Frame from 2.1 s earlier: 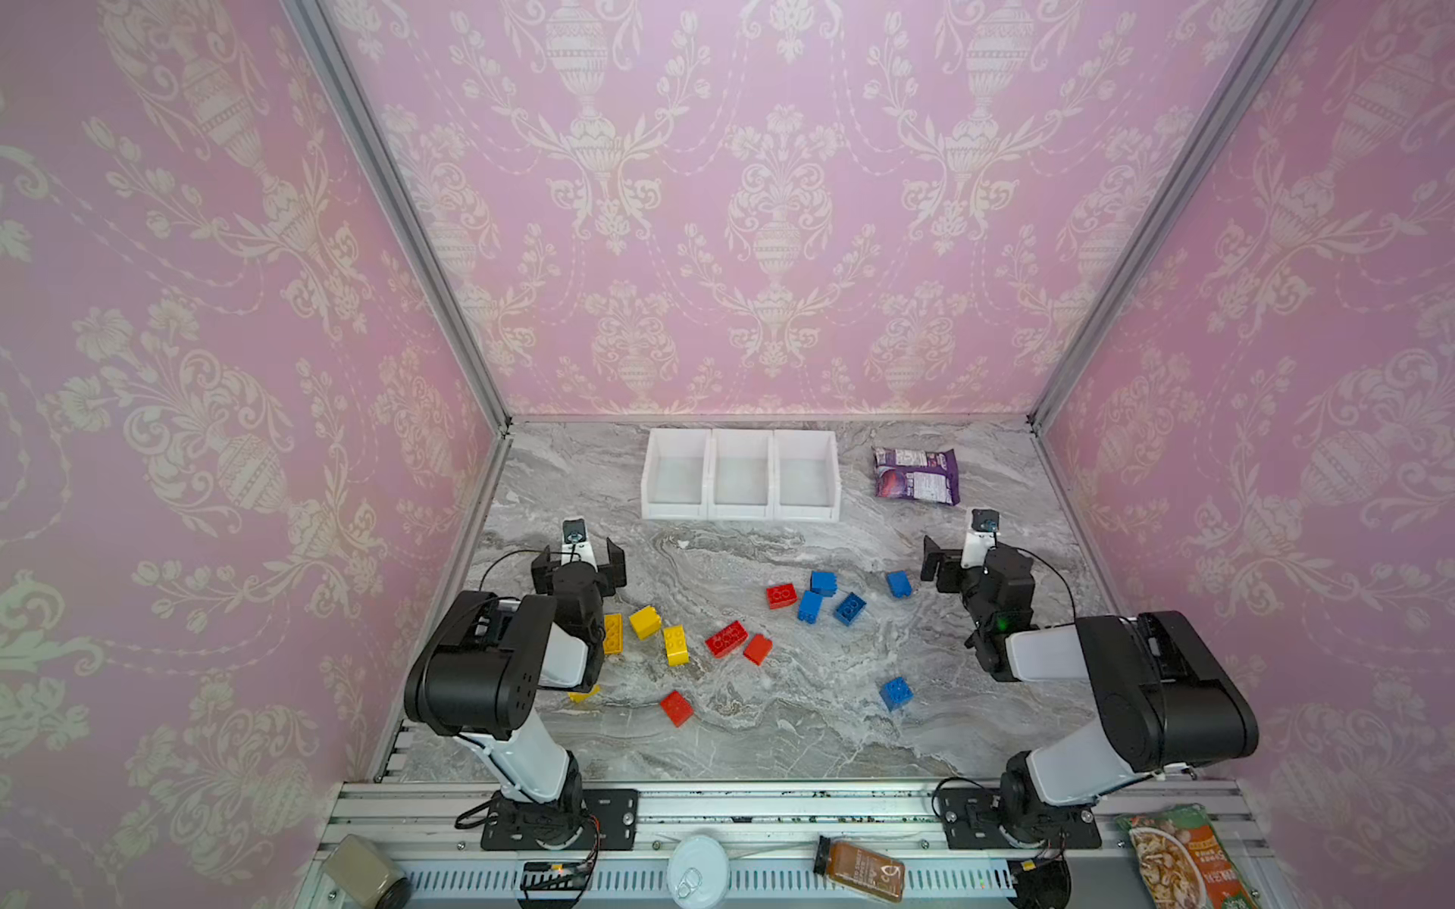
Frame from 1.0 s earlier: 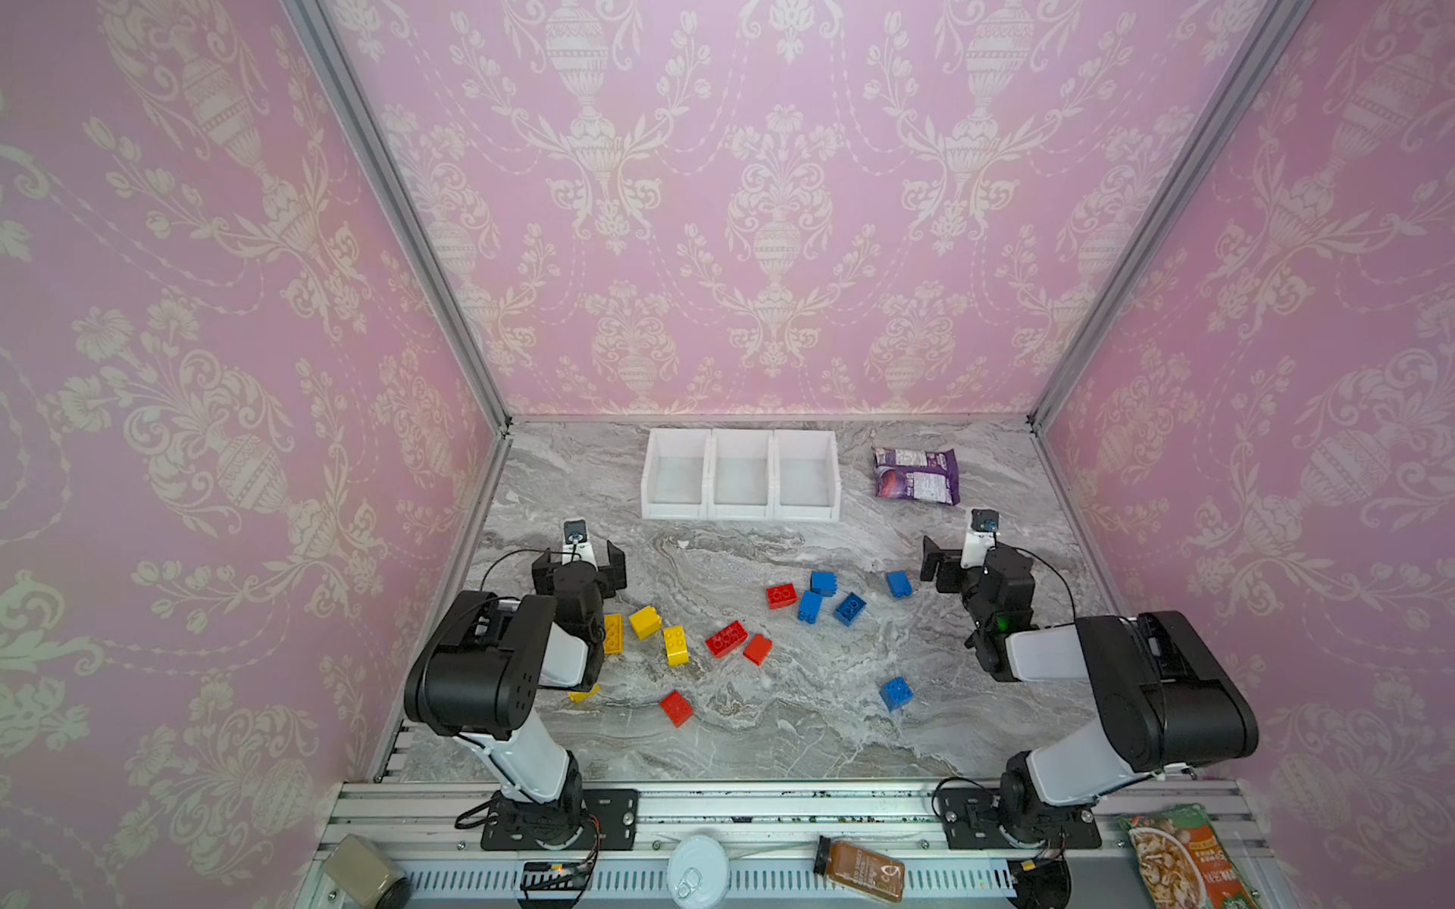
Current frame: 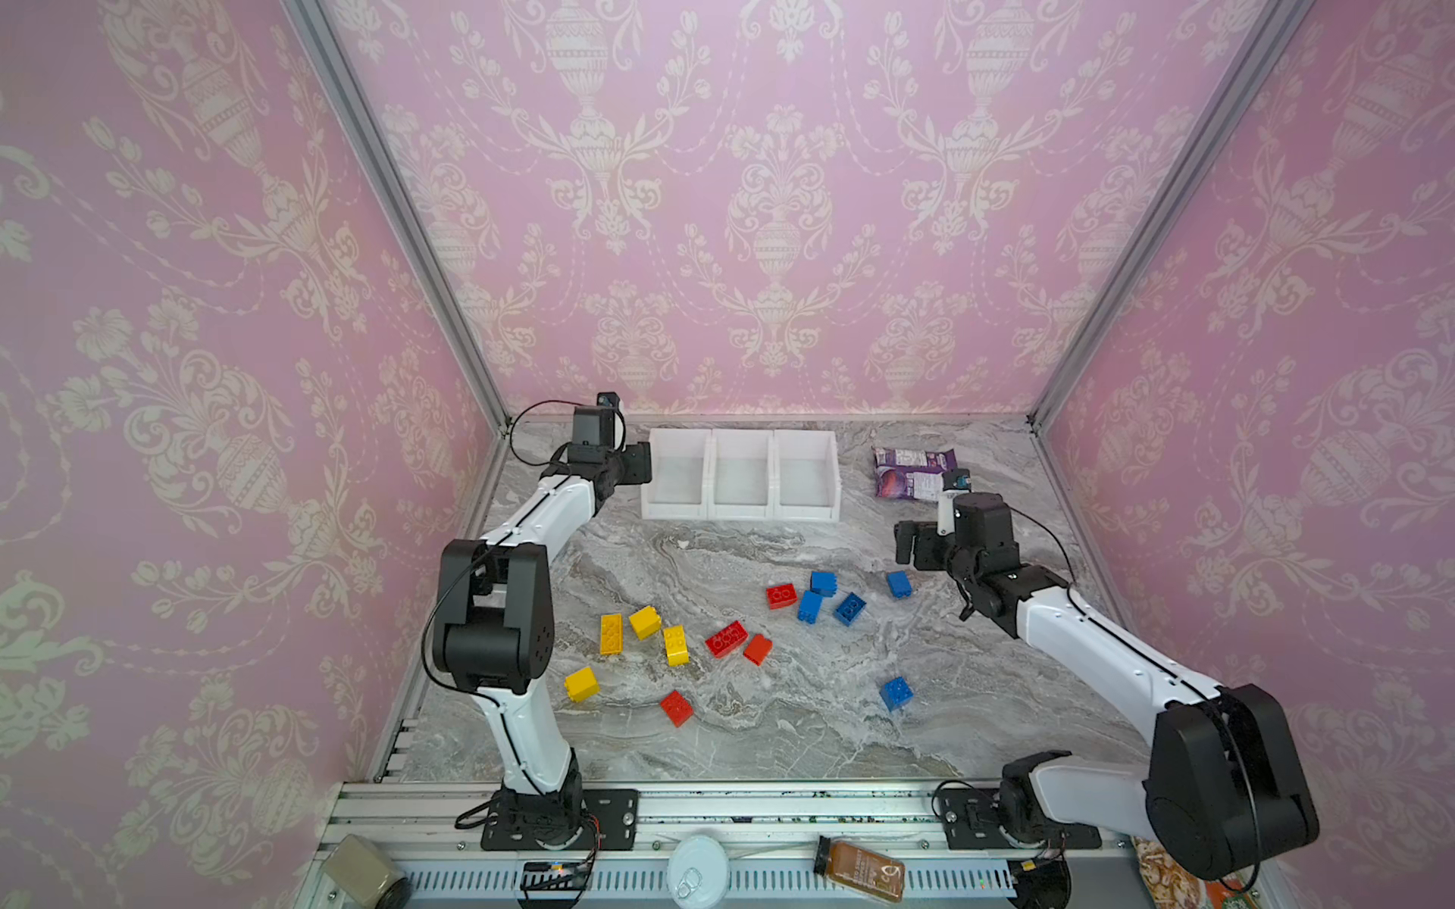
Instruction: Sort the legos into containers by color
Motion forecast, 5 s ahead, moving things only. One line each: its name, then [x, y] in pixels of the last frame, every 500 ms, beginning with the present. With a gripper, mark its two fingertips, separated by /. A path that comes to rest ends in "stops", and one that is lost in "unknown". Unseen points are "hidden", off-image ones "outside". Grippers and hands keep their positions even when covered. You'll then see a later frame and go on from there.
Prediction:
white three-compartment tray: [741, 473] [741, 473] [742, 473] [742, 481] [739, 499] [740, 512] [741, 525] stops
robot's left gripper: [607, 457]/[646, 456] [636, 463]/[661, 462] [647, 477]/[661, 476] [647, 485]/[653, 485] [631, 522]/[638, 522] [637, 543]/[644, 543] [629, 542]/[658, 539] [621, 518]/[674, 511] [638, 529]/[690, 522] stops
robot's right gripper: [896, 528]/[953, 527] [892, 534]/[949, 533] [890, 536]/[947, 535] [889, 537]/[946, 535] [888, 537]/[944, 535] [879, 535]/[935, 532] [876, 535]/[931, 534] [858, 626]/[915, 626] [863, 689]/[920, 683] [876, 693]/[907, 687] [875, 686]/[895, 682]

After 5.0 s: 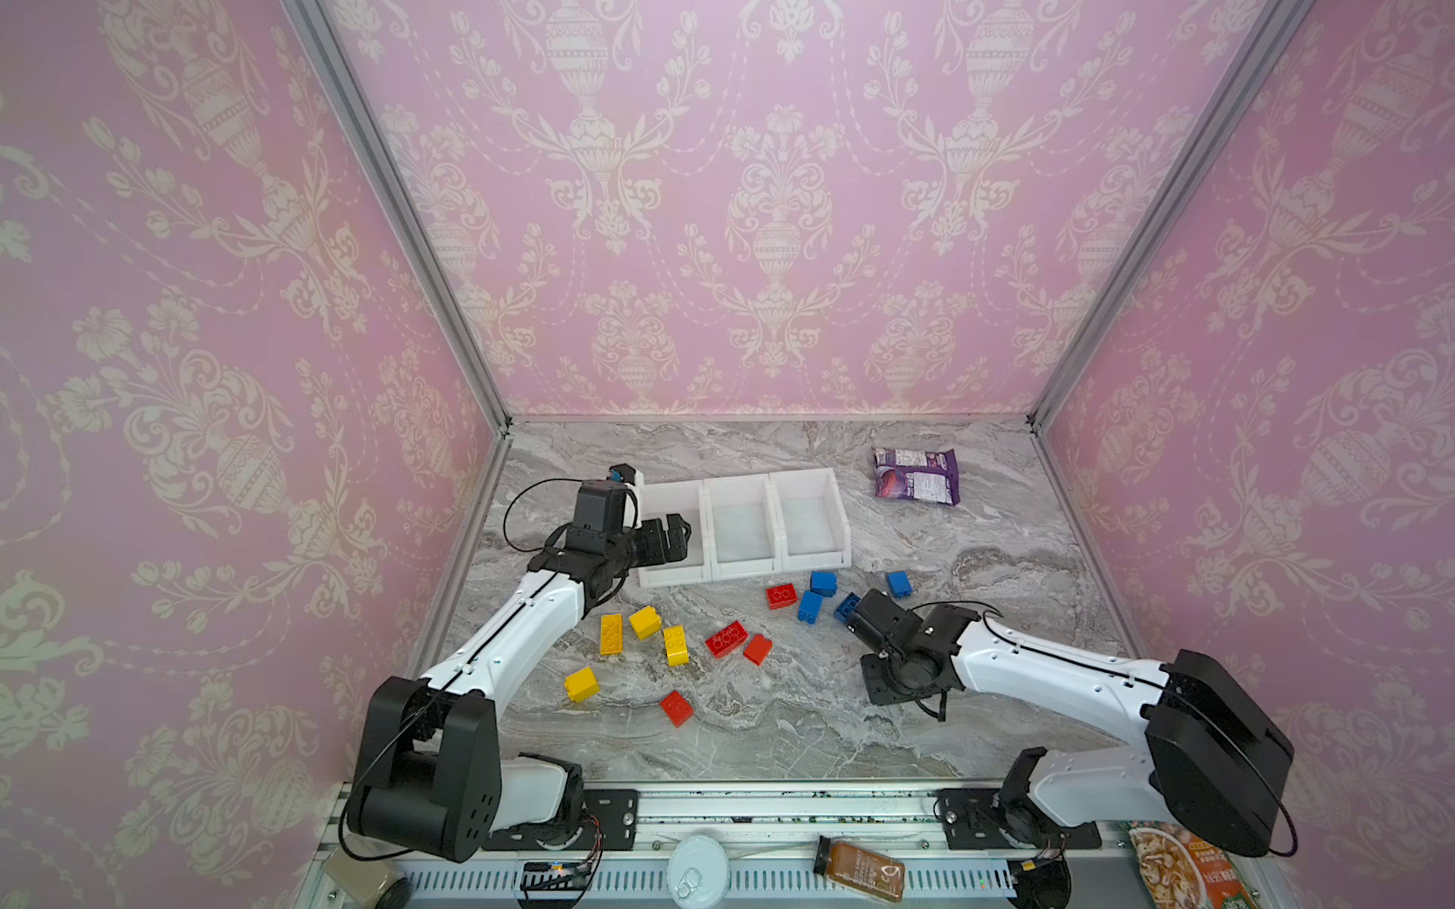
robot's left gripper: [638, 537]/[689, 530] [638, 554]/[687, 543] [631, 584]/[681, 570] [616, 604]/[667, 586] [604, 616]/[656, 596] [620, 615]/[668, 595] [632, 624]/[671, 607] [630, 630]/[666, 615] [637, 624]/[661, 614] [633, 594]/[658, 584] [657, 533]/[680, 526]
robot's right gripper: [877, 687]/[896, 683] [849, 611]/[868, 607] [811, 526]/[829, 522] [794, 528]/[811, 524] [793, 531]/[820, 525] [797, 532]/[836, 525] [808, 549]/[850, 542] [809, 546]/[852, 539] [809, 546]/[853, 539] [810, 553]/[853, 547] [809, 558]/[853, 552]

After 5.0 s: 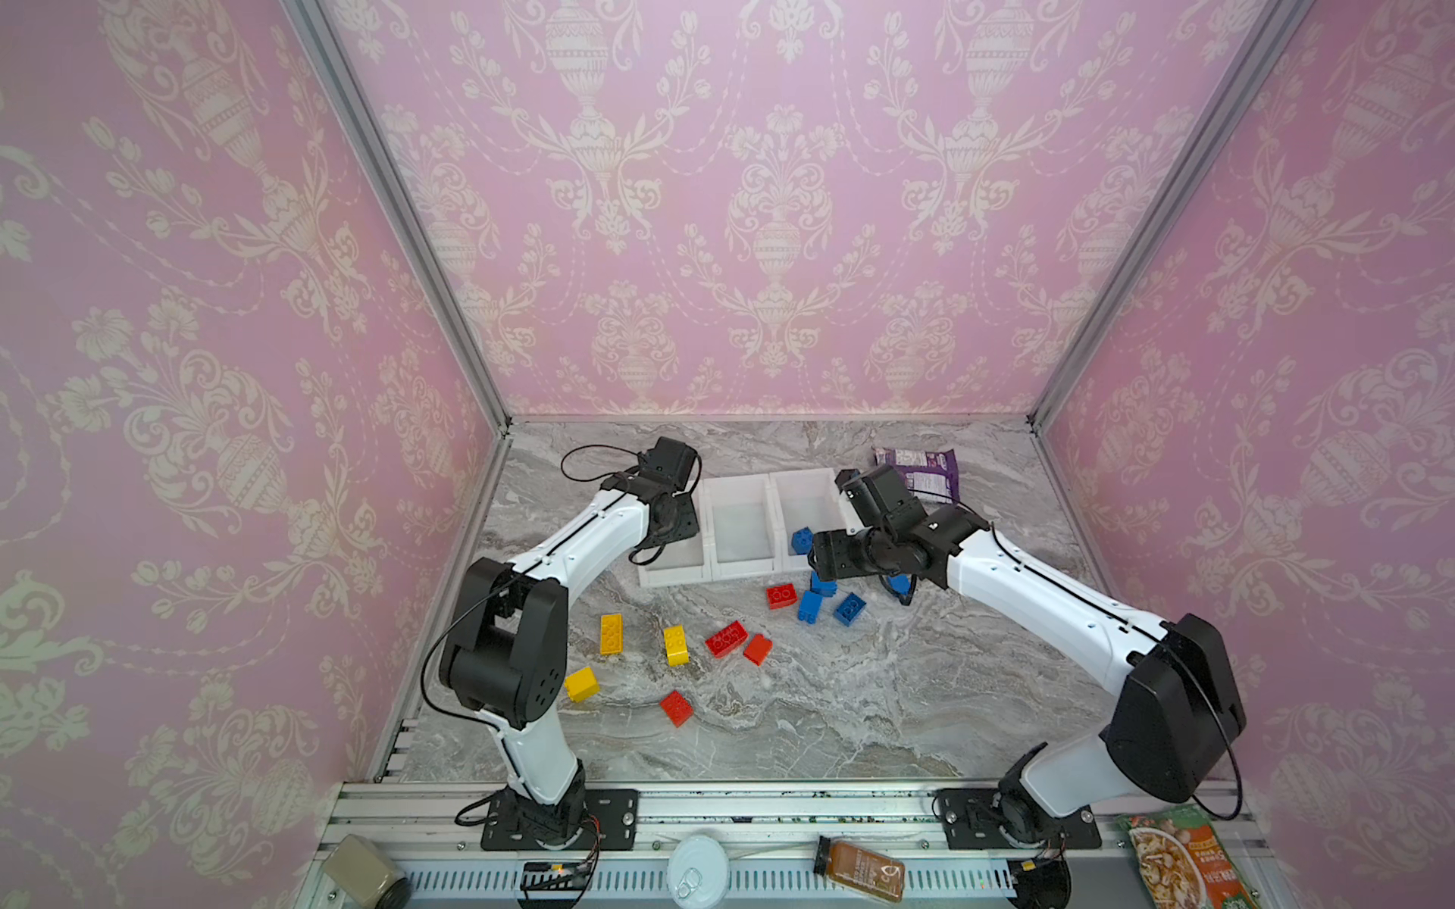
robot's left gripper: [658, 532]/[682, 525] [662, 538]/[685, 532] [659, 539]/[688, 531] [657, 522]/[696, 510] [655, 542]/[701, 527] [652, 540]/[698, 524] [649, 541]/[696, 525] [648, 543]/[696, 527] [646, 547]/[694, 531] [634, 564]/[685, 545] [622, 586]/[675, 566]
robot's right gripper: [810, 559]/[853, 553] [810, 562]/[854, 556] [807, 564]/[852, 559] [793, 585]/[838, 583] [794, 597]/[832, 600] [798, 601]/[831, 604] [799, 600]/[827, 603] [802, 604]/[828, 606] [806, 605]/[825, 606] [805, 566]/[824, 566] [803, 509]/[821, 507]

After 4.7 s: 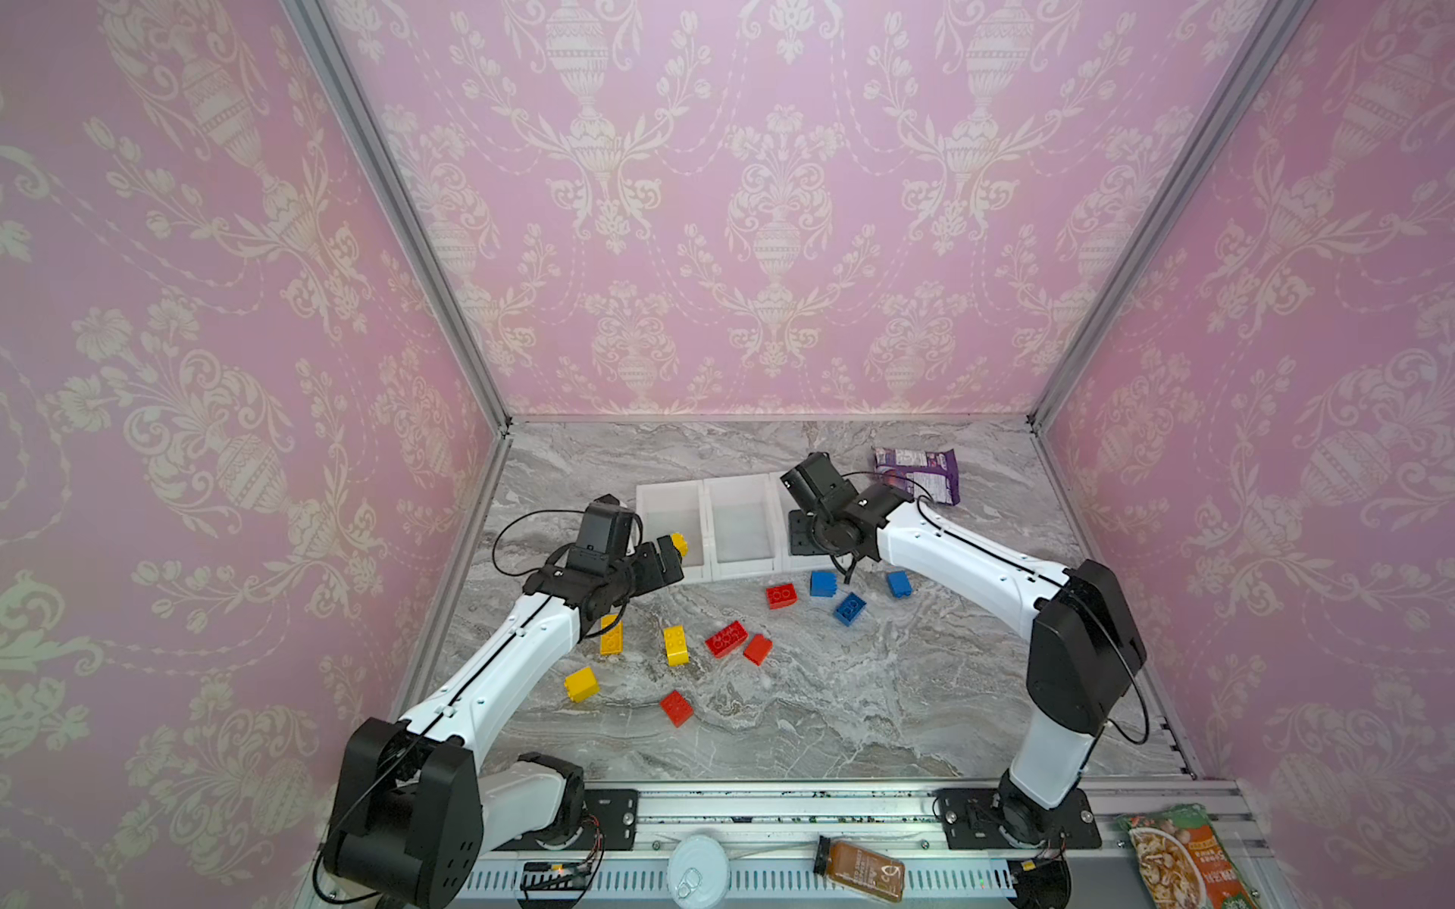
robot's left gripper: [628, 577]/[679, 557] [617, 597]/[670, 576] [607, 613]/[661, 591] [601, 623]/[656, 601] [592, 627]/[645, 609] [589, 631]/[637, 619] [594, 635]/[632, 626] [604, 641]/[627, 634] [605, 636]/[625, 630] [619, 579]/[639, 574] [655, 516]/[672, 512]
robot's right gripper: [802, 533]/[821, 531] [803, 503]/[821, 501] [797, 504]/[822, 501] [794, 507]/[828, 502] [786, 525]/[837, 521] [802, 587]/[852, 583] [803, 585]/[850, 580] [805, 586]/[852, 581] [807, 589]/[853, 585] stops

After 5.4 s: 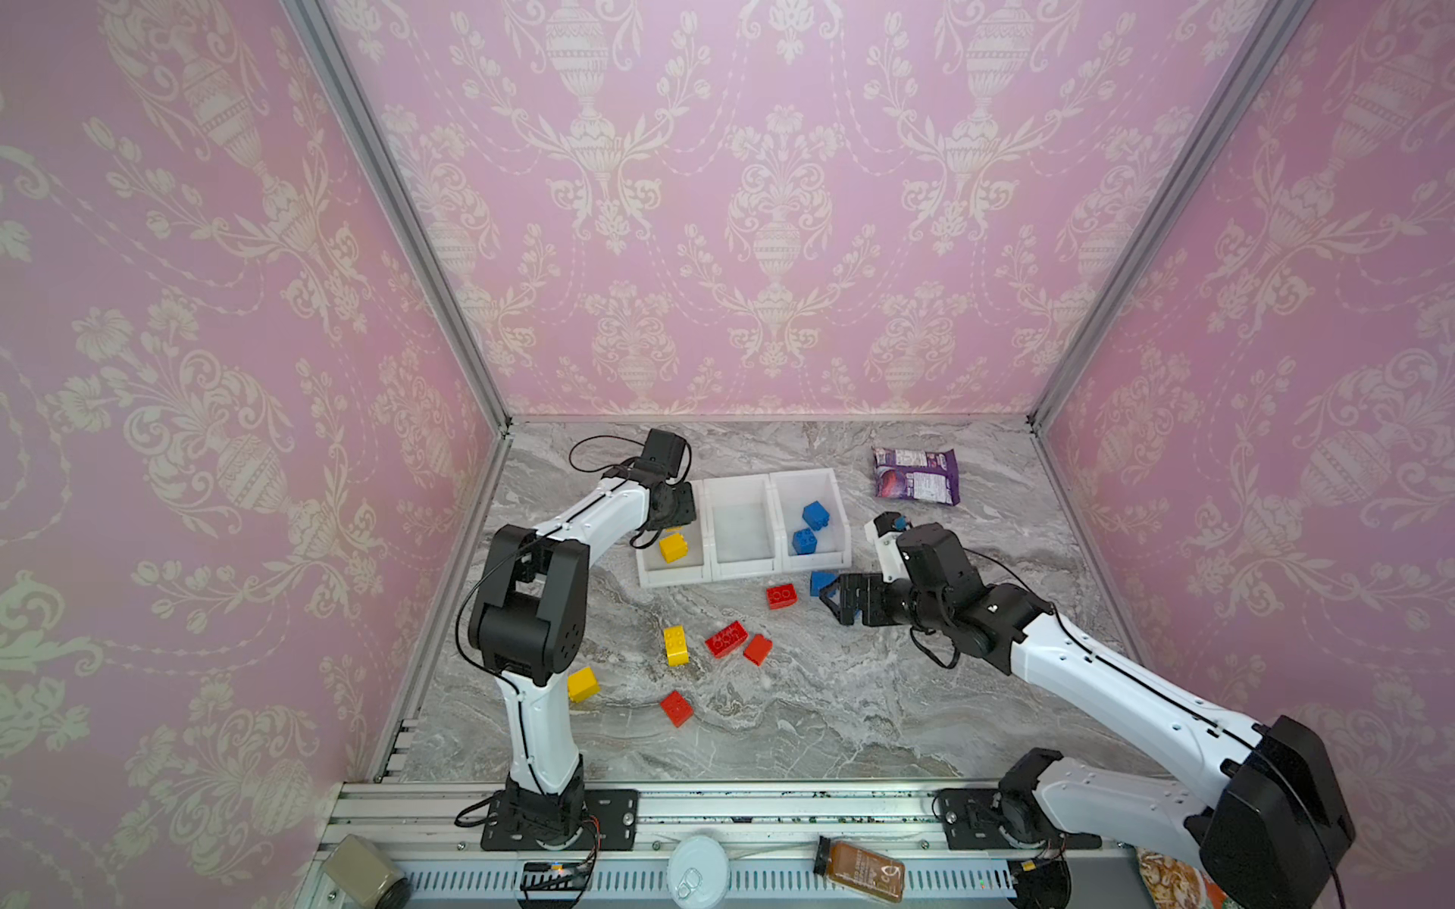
robot's left gripper: [665, 514]/[682, 511] [661, 511]/[694, 505] [664, 505]/[704, 497] [656, 518]/[703, 507] [639, 550]/[687, 532] stops
robot's right gripper: [821, 593]/[870, 592] [824, 595]/[874, 594] [836, 588]/[889, 590] [873, 574]/[929, 576] [874, 570]/[915, 567] [881, 577]/[913, 573] [885, 577]/[909, 575] [888, 579]/[908, 577] [889, 579]/[906, 577] [862, 539]/[879, 536] [810, 509]/[826, 506]

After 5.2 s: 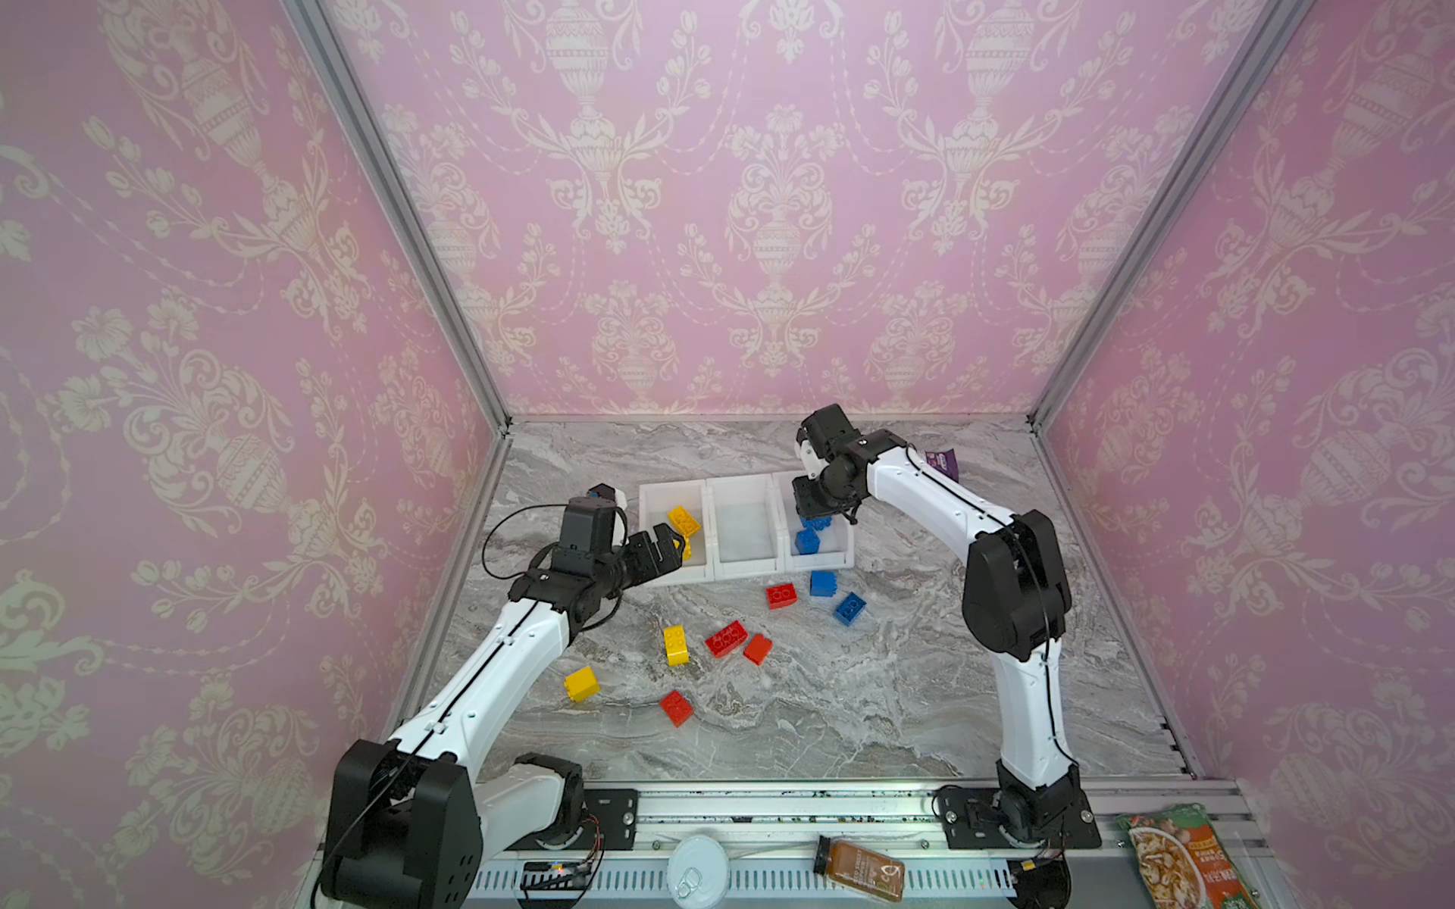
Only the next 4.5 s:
robot's left gripper: [635, 562]/[683, 542] [634, 564]/[683, 544] [622, 582]/[672, 561] [581, 646]/[638, 616] [557, 702]/[611, 660] [565, 703]/[609, 667] [578, 699]/[608, 674] [582, 695]/[605, 676] [603, 644]/[626, 629] [636, 567]/[660, 557]
robot's right gripper: [800, 509]/[815, 506] [788, 503]/[815, 497] [786, 521]/[821, 513] [798, 548]/[842, 537] [806, 565]/[850, 554] [809, 564]/[854, 552] [808, 563]/[854, 553] [808, 564]/[854, 553] [815, 586]/[862, 579] [822, 594]/[869, 590]

